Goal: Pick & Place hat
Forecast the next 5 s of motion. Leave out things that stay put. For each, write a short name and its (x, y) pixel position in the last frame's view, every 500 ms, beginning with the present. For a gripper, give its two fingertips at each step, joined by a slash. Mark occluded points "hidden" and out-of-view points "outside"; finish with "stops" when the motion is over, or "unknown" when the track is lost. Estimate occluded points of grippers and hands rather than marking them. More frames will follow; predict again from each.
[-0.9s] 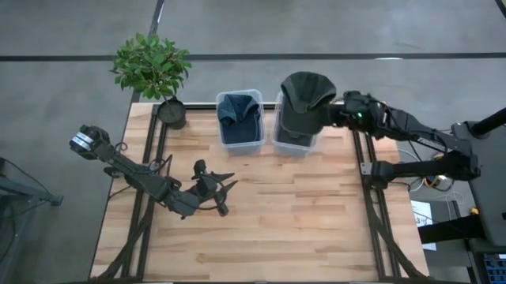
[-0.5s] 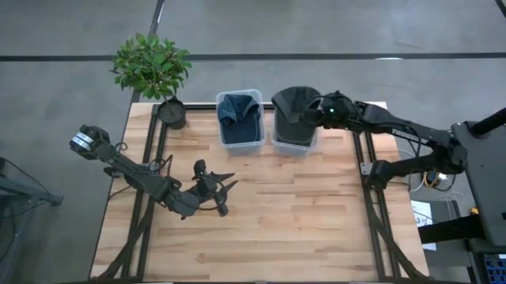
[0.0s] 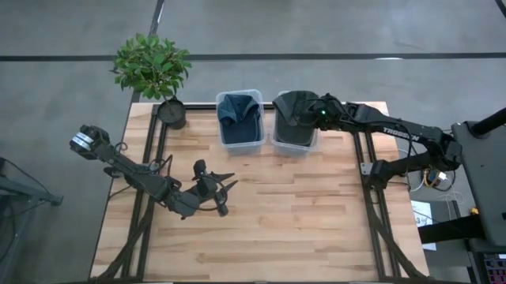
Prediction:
robot's left gripper: (234, 174)/(237, 180) (234, 174)/(237, 180) (234, 174)/(237, 180) (234, 174)/(237, 180) (234, 174)/(237, 180) (234, 174)/(237, 180) (234, 174)/(237, 180) (239, 182)/(241, 188) (243, 157)/(245, 162) (210, 159)/(210, 164) (196, 156)/(196, 162)
robot's right gripper: (310, 120)/(310, 120) (307, 122)/(311, 122) (320, 124)/(325, 124) (314, 114)/(316, 113) (312, 122)/(312, 122) (308, 115)/(308, 115) (326, 125)/(326, 125) (343, 148)/(343, 148) (338, 151)/(338, 151) (344, 147)/(344, 147) (334, 158)/(334, 158)

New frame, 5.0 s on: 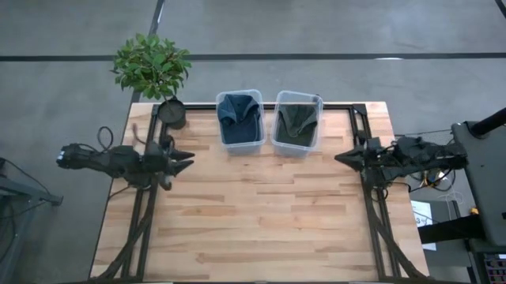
robot's right gripper: (334, 158)/(334, 158) (326, 165)/(326, 165) (326, 167)/(326, 167) (320, 171)/(320, 171) stops

